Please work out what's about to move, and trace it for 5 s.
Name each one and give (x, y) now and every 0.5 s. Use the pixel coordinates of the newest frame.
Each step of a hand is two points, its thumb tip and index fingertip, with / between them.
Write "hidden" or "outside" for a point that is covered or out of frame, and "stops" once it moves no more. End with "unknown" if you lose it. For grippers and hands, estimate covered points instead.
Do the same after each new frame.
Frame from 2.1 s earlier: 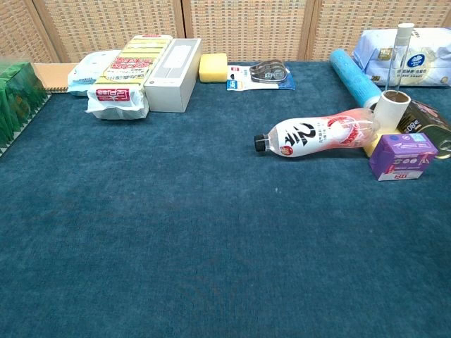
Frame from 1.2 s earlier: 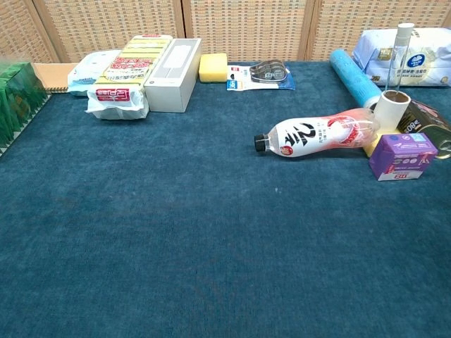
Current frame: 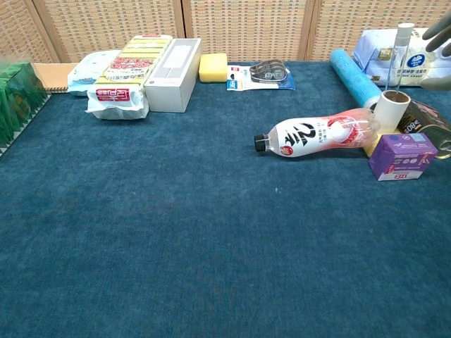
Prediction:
clear test tube with white cap: (396, 70) (396, 70) (396, 70) (396, 70) (396, 70) (396, 70) (396, 71) (397, 72) (400, 75) (406, 73) (409, 66)
five-fingered robot hand: (421, 84)/(424, 37) (406, 77)/(410, 35) (397, 84)/(403, 54) (395, 94)/(397, 58) (391, 97)/(394, 68) (384, 96)/(385, 69) (381, 99)/(385, 75) (384, 95)/(391, 76) (381, 93)/(393, 77) (384, 86)/(397, 71) (386, 75)/(403, 61)

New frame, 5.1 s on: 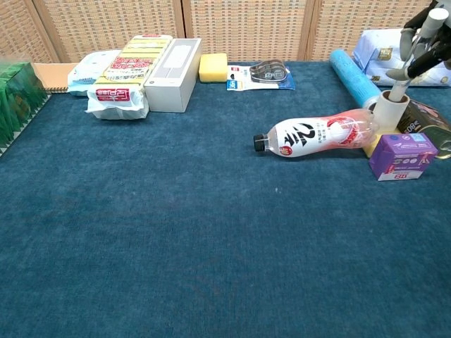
clear test tube with white cap: (410, 64) (417, 54) (419, 46) (425, 42) (450, 76) (450, 116) (450, 137) (450, 120) (398, 53) (384, 41) (411, 55)
five-fingered robot hand: (387, 73)/(404, 59) (392, 58)/(413, 45) (396, 40)/(419, 27) (404, 28)/(428, 14) (431, 41)/(450, 25) outside outside (430, 93)/(450, 58) (369, 25)/(407, 10) (355, 20)/(387, 7) (382, 40)/(412, 25)

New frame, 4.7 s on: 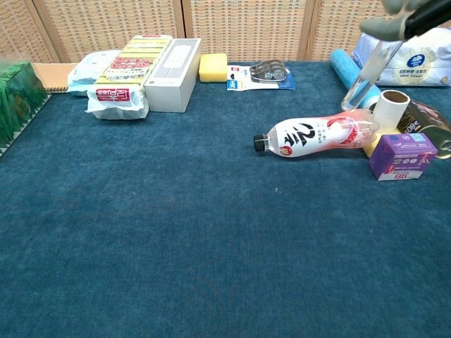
clear test tube with white cap: (389, 44) (425, 62) (435, 49) (413, 34) (408, 26) (413, 30) (412, 38) (414, 44) (411, 52) (405, 61) (397, 68)
five-fingered robot hand: (361, 27)/(391, 11) (395, 49)/(426, 35) (405, 37)/(437, 23) (385, 20)/(413, 7) (383, 11)/(408, 0) (389, 17)/(413, 5) (388, 27)/(411, 16) (390, 38)/(411, 27) (384, 51)/(405, 41) (379, 66)/(397, 55) (373, 76)/(389, 65)

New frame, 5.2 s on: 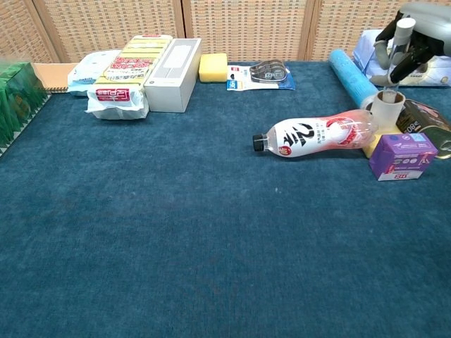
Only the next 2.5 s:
clear test tube with white cap: (393, 70) (391, 71) (403, 67) (404, 69) (396, 76) (395, 77)
five-fingered robot hand: (371, 80)/(385, 68) (371, 81)/(376, 64) (386, 80)/(382, 53) outside outside outside

